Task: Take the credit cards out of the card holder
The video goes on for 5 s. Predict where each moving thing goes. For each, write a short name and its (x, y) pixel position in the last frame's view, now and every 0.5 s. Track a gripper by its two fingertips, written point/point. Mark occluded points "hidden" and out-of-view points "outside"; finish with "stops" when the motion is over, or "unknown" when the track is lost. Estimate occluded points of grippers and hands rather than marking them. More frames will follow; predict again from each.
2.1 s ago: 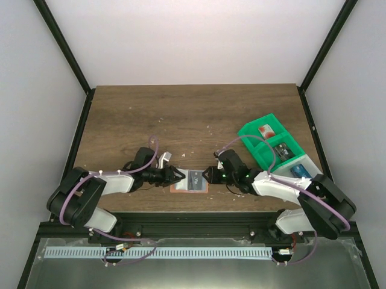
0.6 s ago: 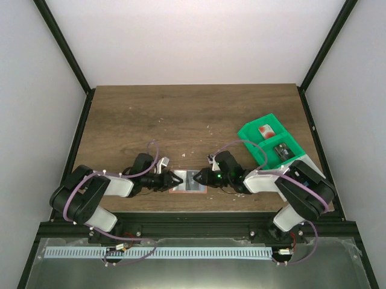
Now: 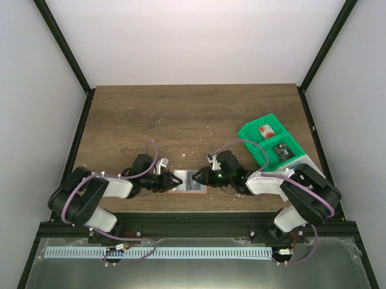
robot's left gripper: (178, 184)/(182, 181) (175, 179)/(180, 177) (173, 179)/(178, 178) (175, 183)/(177, 182) (176, 184)/(179, 184) (178, 185)/(180, 184) (178, 186)/(180, 185) (177, 185)/(179, 184) (169, 178)/(175, 177) (170, 179)/(173, 179) (172, 181)/(174, 181)
robot's right gripper: (190, 175)/(195, 177) (193, 176)/(198, 178) (192, 177)/(197, 179) (191, 177)/(196, 179) (188, 176)/(193, 178) (184, 174)/(188, 176) (177, 171)/(181, 173) (180, 167)/(185, 168) (192, 177)/(198, 179) stops

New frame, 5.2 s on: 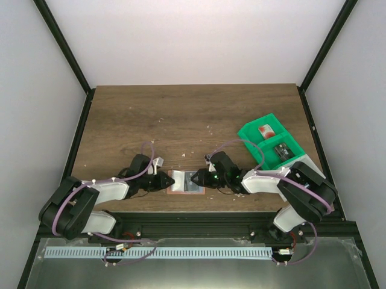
black VIP card: (191, 182) (188, 182) (184, 181) (178, 182) stops
robot's left gripper: (172, 182)/(174, 181) (174, 184)/(176, 183) (174, 183)/(176, 182) (165, 178)/(170, 176) (174, 176)/(174, 176) (175, 182)/(175, 182) stops
robot's right gripper: (188, 177)/(194, 179) (183, 176)/(188, 178) (177, 174)/(181, 176) (177, 176)/(181, 178) (179, 176)/(183, 177) (178, 175)/(182, 176) (178, 175)/(182, 176) (178, 175)/(182, 176) (177, 176)/(179, 176) (179, 177)/(179, 178) (180, 181)/(181, 181)

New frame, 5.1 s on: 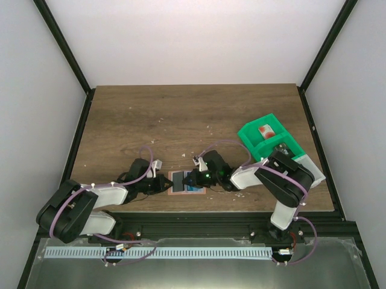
black VIP card: (178, 182) (183, 181) (191, 175) (192, 169) (188, 166) (188, 168) (191, 166) (189, 166) (192, 169) (192, 169) (196, 165)
robot's left gripper: (172, 183)/(173, 183) (172, 183)/(173, 183) (172, 182)/(174, 181) (174, 169)/(181, 165) (180, 162)/(183, 155) (181, 165)/(182, 161) (182, 167)/(182, 167) (181, 169)/(181, 169) (182, 172)/(182, 172) (182, 171)/(182, 171) (180, 168)/(184, 167)
robot's right gripper: (181, 181)/(181, 181) (185, 180)/(185, 180) (192, 173)/(192, 173) (197, 164)/(197, 164) (186, 167)/(186, 167) (186, 168)/(186, 168) (187, 174)/(190, 169) (190, 167)/(199, 159) (198, 162)/(203, 160) (197, 164)/(197, 164) (201, 163)/(201, 163)

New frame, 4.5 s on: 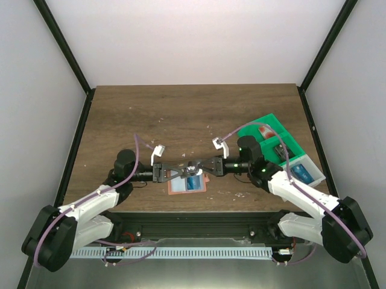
black VIP card: (192, 169) (196, 165) (224, 148) (257, 145) (274, 148) (281, 150) stops
robot's left gripper: (182, 171)/(182, 171) (179, 166)/(185, 165) (174, 153)/(185, 156) (168, 155)/(181, 160) (168, 158)/(183, 165) stops
robot's right gripper: (197, 164)/(197, 164) (201, 162)/(201, 162) (227, 142)/(227, 142) (266, 139)/(266, 139) (281, 144)/(281, 144) (284, 141)/(284, 141) (285, 138)/(285, 138) (288, 139)/(289, 139) (289, 140)/(290, 141) (290, 142)/(293, 146) (295, 142)/(298, 148)

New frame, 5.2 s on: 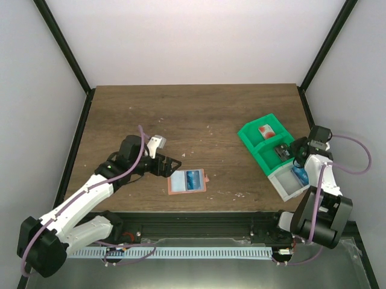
blue VIP card: (194, 180) (194, 180) (194, 180) (194, 180) (194, 180) (194, 180) (193, 180) (192, 180) (192, 180) (190, 180) (184, 179)
robot's left gripper: (164, 157)/(180, 163) (172, 164)/(183, 166) (177, 176)/(184, 174) (179, 178)/(185, 176) (179, 180)/(185, 178) (181, 180)/(185, 178) (184, 181)/(188, 180) (186, 182)/(189, 180) (188, 181)/(188, 181) (187, 182)/(187, 182) (180, 182)/(180, 182)
robot's right gripper: (295, 141)/(298, 147) (273, 132)/(277, 136) (228, 159)/(231, 161) (203, 170)/(206, 172) (191, 173)/(195, 174) (192, 177)/(196, 178) stops

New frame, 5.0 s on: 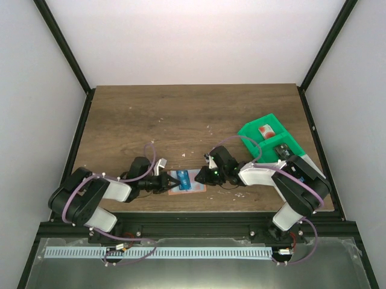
blue VIP card: (184, 180) (179, 169) (179, 165) (179, 165) (181, 169) (182, 176) (181, 169) (179, 161) (179, 160) (206, 146) (232, 134)
robot's left gripper: (180, 182)/(180, 182) (176, 173)/(176, 173) (175, 166)/(175, 166) (176, 167)/(176, 167) (177, 166)/(179, 164) (179, 168)/(179, 168) (175, 162)/(175, 162) (172, 155)/(172, 155) (172, 154)/(172, 154) (173, 157)/(175, 153) (174, 156)/(181, 156)
robot's right gripper: (192, 177)/(194, 178) (193, 175)/(195, 176) (187, 168)/(190, 171) (183, 168)/(184, 168) (187, 174)/(187, 174) (189, 181)/(189, 181) (189, 171)/(189, 173) (188, 167)/(188, 168) (186, 165)/(186, 165) (194, 160)/(194, 160) (240, 132)/(240, 132)

